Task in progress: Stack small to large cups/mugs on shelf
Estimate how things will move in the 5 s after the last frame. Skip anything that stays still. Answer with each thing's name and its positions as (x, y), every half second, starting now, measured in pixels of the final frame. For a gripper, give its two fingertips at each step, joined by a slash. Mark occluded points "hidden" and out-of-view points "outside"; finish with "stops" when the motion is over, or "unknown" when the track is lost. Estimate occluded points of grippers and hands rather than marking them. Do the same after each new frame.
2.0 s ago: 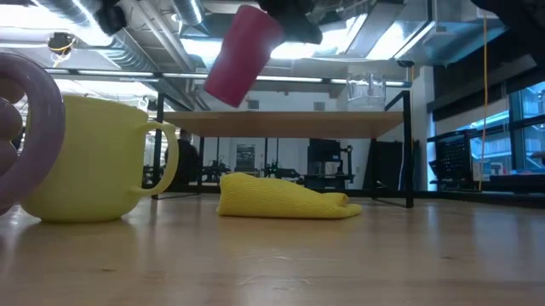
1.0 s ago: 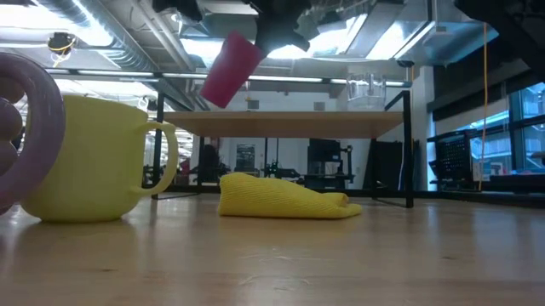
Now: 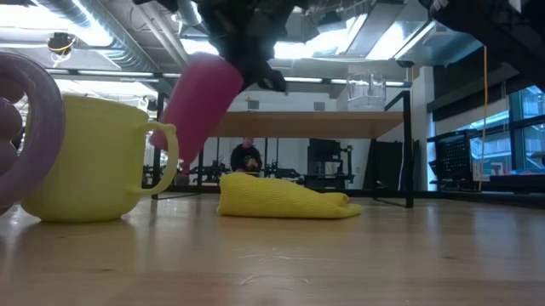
pink plastic cup: (196, 110) (194, 123) (198, 138) (193, 149) (188, 152) (187, 152) (187, 152) (187, 152) (187, 152) (194, 124) (194, 54)
robot's left gripper: (176, 13)/(176, 12) (169, 33)/(169, 33) (170, 26)/(170, 26) (166, 18)/(166, 17) (160, 46)/(160, 45) (150, 49)/(150, 44) (141, 75)/(147, 69) (162, 101)/(172, 94) (164, 126)/(174, 123) (171, 140)/(174, 139) (186, 46)/(186, 46)
robot's right gripper: (225, 99)/(226, 99) (219, 110)/(221, 111) (218, 110)/(221, 113) (205, 105)/(211, 110) (211, 110)/(217, 114) (195, 101)/(201, 105) (197, 54)/(209, 62) outside outside outside outside/(310, 1)

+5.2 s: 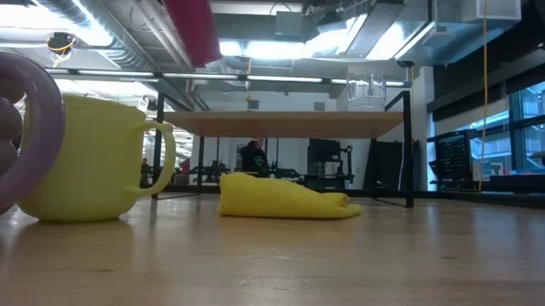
pink plastic cup: (190, 19) (203, 54) (198, 76) (206, 78) (209, 82) stops
robot's left gripper: (184, 22)/(184, 22) (196, 54)/(196, 54) (192, 71)/(193, 70) (201, 74)/(202, 74) (204, 74)/(206, 73) (207, 34)/(210, 31) outside (28, 14)/outside outside outside outside
robot's right gripper: outside/(312, 7) (316, 31)/(327, 36) (319, 33)/(330, 38) (319, 33)/(329, 38) (319, 32)/(329, 37) (314, 29)/(323, 34) (307, 22)/(315, 30) stops

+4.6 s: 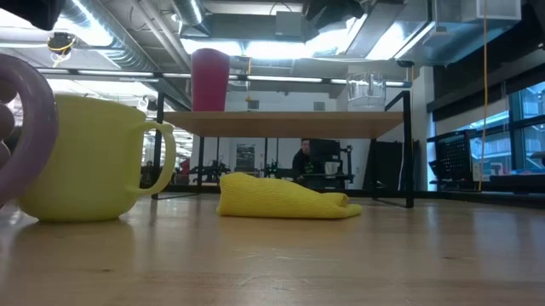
lilac ribbed mug: (3, 134) hidden (80, 0) (167, 4) (214, 27) (243, 54) (260, 72) (263, 79) (265, 85) stops
robot's left gripper: outside outside outside outside (228, 13)/(227, 12) (248, 61)/(247, 60) (263, 72)/(263, 72) (264, 82)/(263, 81) (271, 73)/(270, 72) (256, 54)/(255, 53) outside
robot's right gripper: (307, 20)/(315, 29) (311, 23)/(319, 31) (317, 25)/(324, 34) (325, 23)/(333, 33) (323, 23)/(334, 33) (321, 21)/(331, 31) (326, 14)/(336, 24) (325, 4)/(334, 16) (326, 9)/(335, 19) (326, 3)/(334, 16) (309, 36)/(309, 36)

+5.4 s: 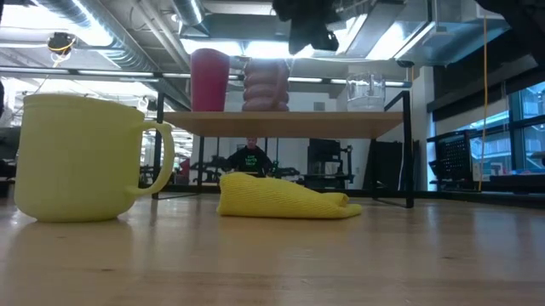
yellow mug: (92, 159) (92, 159) (92, 159) (92, 159) (92, 159) (92, 159) (92, 159) (92, 159) (92, 159) (92, 159) (79, 153)
robot's left gripper: outside outside outside outside outside outside outside (133, 18)/(132, 13) (58, 70)/(65, 64) (40, 110)/(50, 105) (41, 137)/(50, 135)
robot's right gripper: (292, 55)/(292, 55) (275, 63)/(275, 63) (288, 67)/(289, 68) (288, 71)/(288, 72) (284, 70)/(285, 70) (282, 69)/(283, 69) (299, 59)/(302, 63) outside/(297, 3) outside stops

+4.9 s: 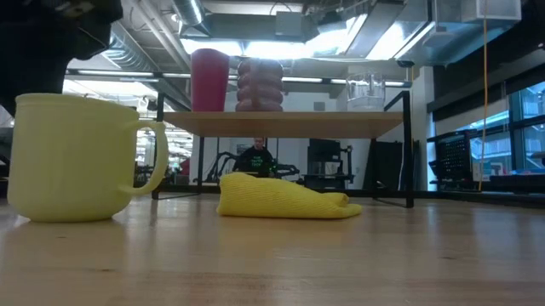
yellow mug: (83, 158) (80, 115) (162, 15) (270, 8) (301, 34) (315, 54) (315, 77) stops
robot's left gripper: (37, 132)/(47, 129) (71, 134)/(72, 134) (161, 20)/(161, 20) outside (302, 39)/(302, 39) (312, 57)/(312, 57) (309, 74)/(309, 74) stops
robot's right gripper: outside outside outside outside/(337, 7) outside outside outside/(359, 3) (341, 31)/(346, 35) (327, 41)/(331, 46) (326, 42)/(331, 47) (322, 50)/(327, 54)

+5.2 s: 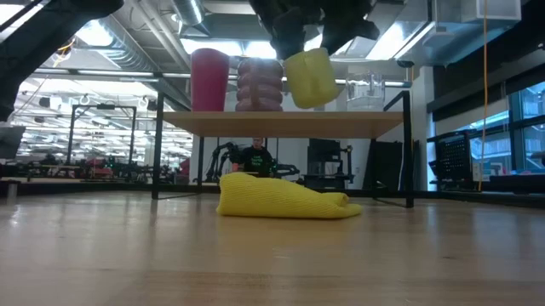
yellow mug: (310, 78) (309, 82) (310, 87) stops
robot's left gripper: (307, 75)/(307, 74) (307, 76)/(307, 76) (307, 76)/(308, 75) (305, 78)/(305, 76) (305, 83)/(305, 82) (307, 83)/(308, 82) (311, 82)/(310, 80) (311, 82)/(311, 81) (307, 26)/(307, 23) outside outside
robot's right gripper: (322, 54)/(327, 58) (324, 61)/(328, 64) (324, 63)/(329, 66) (324, 64)/(329, 67) (324, 65)/(329, 69) (324, 65)/(329, 68) (324, 66)/(329, 69) (324, 67)/(329, 70) (315, 21)/(318, 24) outside outside

